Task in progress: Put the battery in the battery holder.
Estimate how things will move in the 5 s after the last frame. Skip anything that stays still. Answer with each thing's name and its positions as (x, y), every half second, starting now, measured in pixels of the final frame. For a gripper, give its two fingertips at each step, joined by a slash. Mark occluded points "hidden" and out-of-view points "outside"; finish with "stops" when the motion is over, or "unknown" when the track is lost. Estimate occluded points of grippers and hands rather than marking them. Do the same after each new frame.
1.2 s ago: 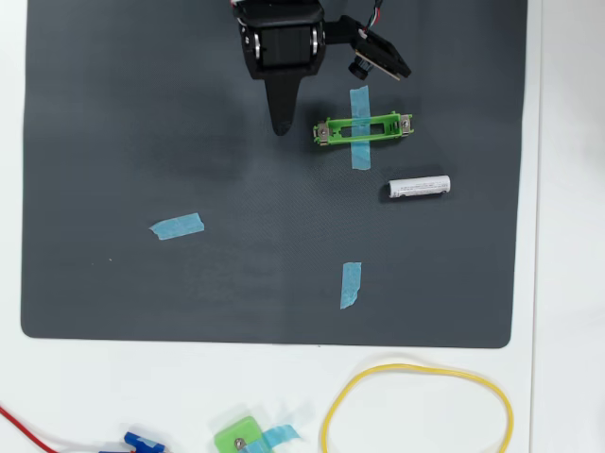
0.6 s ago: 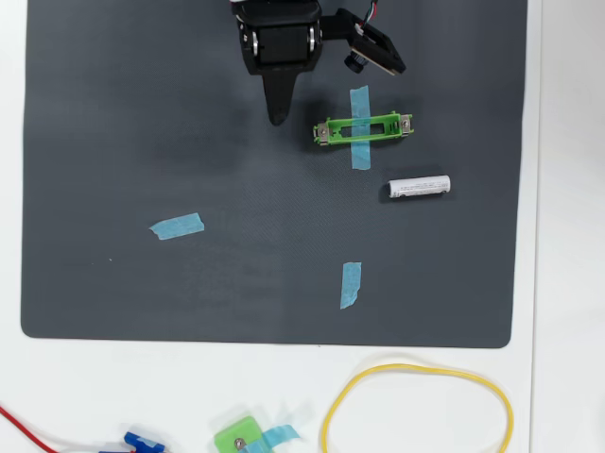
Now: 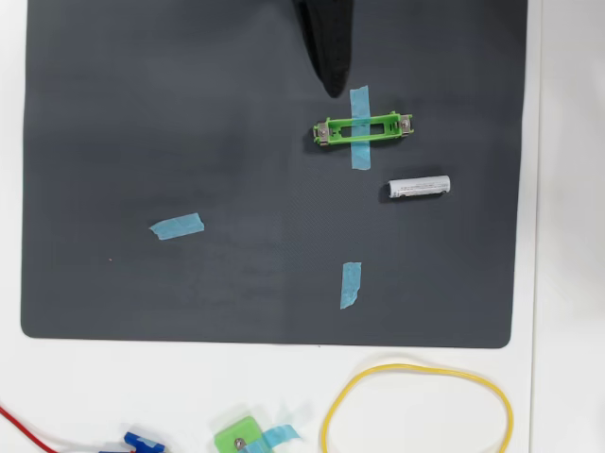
white cylindrical battery: (420, 187) hidden (420, 187) (420, 187) (420, 187) (419, 185) (392, 187) (351, 185) (346, 158) (362, 134) (368, 128)
gripper: (318, 106)/(320, 114) (383, 131)/(384, 145) (415, 155)/(417, 167) (416, 158)/(420, 180) (410, 148)/(415, 169) (408, 151)/(409, 158) (391, 160)/(394, 167) (350, 159)/(350, 166) (348, 138)/(349, 146) (359, 116)/(359, 123) (363, 107)/(363, 115)

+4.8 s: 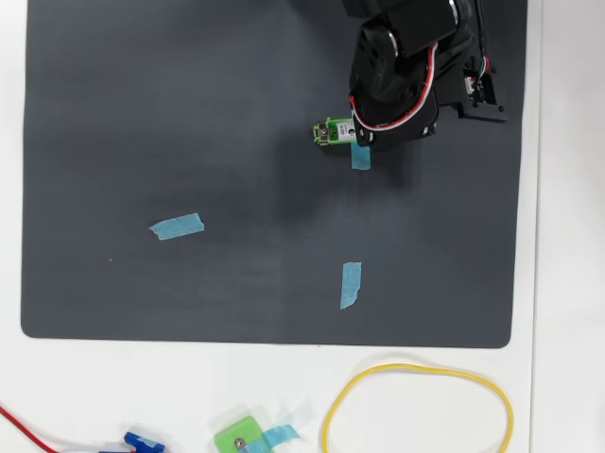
gripper: (363, 107)/(363, 115) (363, 107)/(364, 114) (355, 99)/(355, 106) (362, 98)/(362, 105) (369, 99)/(369, 107) (369, 100)/(370, 107) (369, 101)/(369, 103) (360, 96)/(360, 96) (357, 100)/(357, 100) (353, 93)/(353, 93) (274, 140)/(274, 140)

